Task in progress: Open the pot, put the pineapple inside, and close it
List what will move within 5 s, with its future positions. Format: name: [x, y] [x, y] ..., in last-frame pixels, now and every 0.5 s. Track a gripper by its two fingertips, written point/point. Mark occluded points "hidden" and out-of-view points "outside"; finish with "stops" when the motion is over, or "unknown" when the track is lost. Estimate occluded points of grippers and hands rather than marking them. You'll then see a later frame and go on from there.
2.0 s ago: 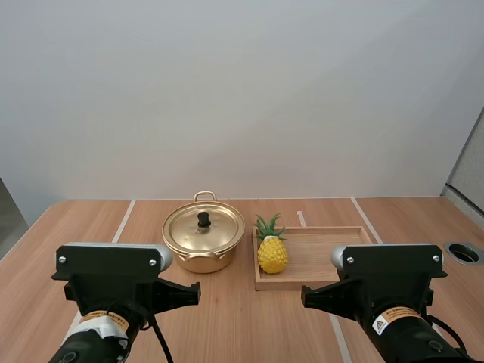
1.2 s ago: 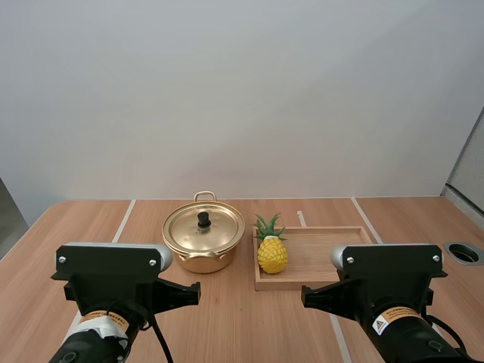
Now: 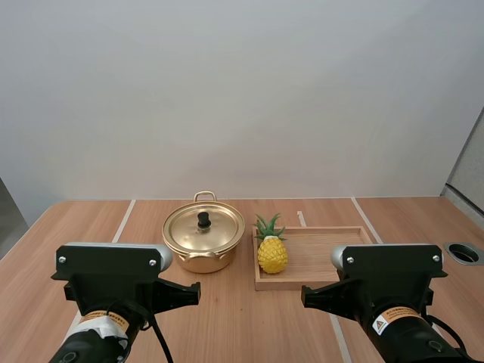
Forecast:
left gripper: [147, 246]/[153, 246] [145, 234]/[151, 234] [144, 223]/[150, 223] [142, 211]/[148, 211] [115, 134]/[123, 136] [89, 79]/[100, 82] outside outside [119, 11]/[128, 12] [142, 47]/[149, 49] [162, 86]/[169, 89]
right gripper: [340, 256]/[346, 256] [342, 247]/[348, 247] [343, 237]/[349, 237] [345, 228]/[351, 228] [377, 147]/[385, 146] [400, 57]/[410, 55] [401, 5]/[411, 3] [388, 5]/[398, 3] [378, 15]/[388, 12] [370, 33]/[380, 28] [369, 36]/[379, 30]

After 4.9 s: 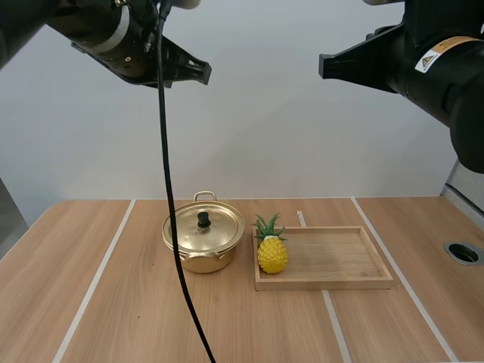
left gripper: [161, 84]/[169, 86] [165, 96]/[172, 98] [169, 107]/[176, 109] [169, 119]/[183, 124] [164, 132]/[197, 142] [167, 170]/[205, 182] [174, 201]/[210, 211] [179, 211]/[214, 220] [183, 216]/[217, 223] [185, 218]/[217, 226] [185, 220]/[217, 229]
right gripper: [369, 36]/[379, 30] [369, 37]/[379, 31] [368, 38]/[378, 32] [368, 40]/[378, 34] [367, 45]/[376, 38] [366, 49]/[375, 41] [363, 55]/[373, 46] [361, 60]/[371, 51] stops

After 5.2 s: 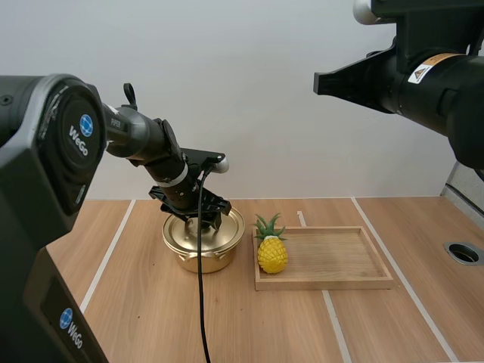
gold pot lid: [203, 226] [204, 226] [205, 225] [196, 157] [186, 79] [167, 19] [145, 0] [125, 0] [126, 0] [132, 0] [132, 0]
left gripper: [185, 222]/[217, 230] [198, 224]/[209, 226] [199, 222]/[209, 224] [188, 152]/[199, 155] [176, 72]/[189, 75] outside outside outside outside outside outside
right gripper: [361, 62]/[371, 54] [361, 62]/[371, 54] [361, 62]/[371, 54] [361, 62]/[371, 54] [360, 67]/[370, 59] [357, 75]/[367, 67] [354, 80]/[363, 73] [349, 84]/[358, 77] [318, 99]/[326, 92] [294, 151]/[301, 149] [288, 171]/[295, 169]

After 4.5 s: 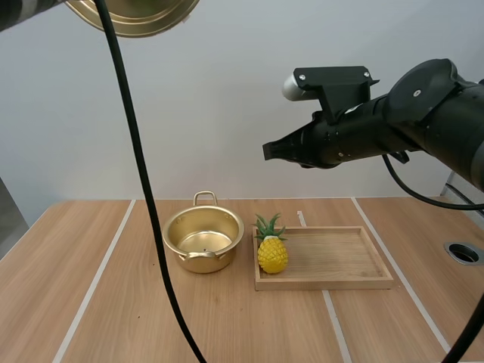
right gripper: [294, 151]/[301, 149] [288, 171]/[295, 169] [282, 190]/[289, 190] [278, 205]/[290, 202] [271, 211]/[304, 203] [268, 228]/[304, 220] [267, 246]/[300, 239] [263, 249]/[296, 243] [260, 253]/[292, 247] [253, 257]/[287, 251] [245, 258]/[280, 249]

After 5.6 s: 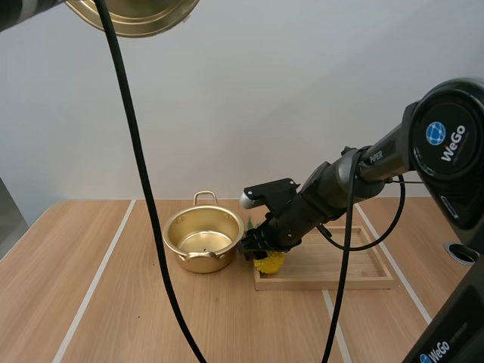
toy pineapple: [265, 247] [274, 205] [283, 163] [288, 143] [274, 151] [246, 169] [226, 193] [205, 218] [205, 224] [206, 231] [206, 225]
right gripper: [248, 259]/[278, 250] [254, 210]/[287, 203] [261, 161]/[296, 155] [265, 137]/[301, 132] [252, 147]/[288, 142] [229, 171]/[260, 162] [211, 199]/[238, 187] [192, 227]/[217, 213] [193, 232]/[218, 219] [194, 238]/[219, 228] [193, 232]/[218, 221]

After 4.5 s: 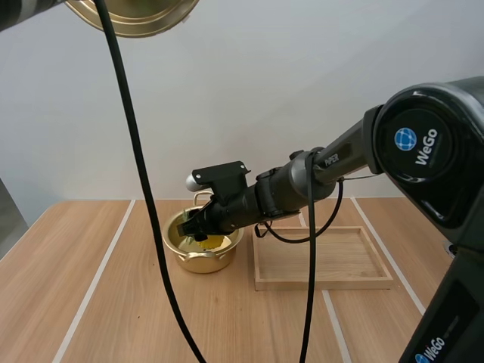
right gripper: [194, 238]/[219, 228] [193, 232]/[218, 221] [194, 234]/[218, 224] [194, 242]/[218, 232] [190, 245]/[220, 234] [196, 225]/[229, 214] [209, 190]/[241, 180] [221, 156]/[252, 146] [264, 119]/[304, 109] [313, 81]/[366, 72] [343, 59]/[403, 50]

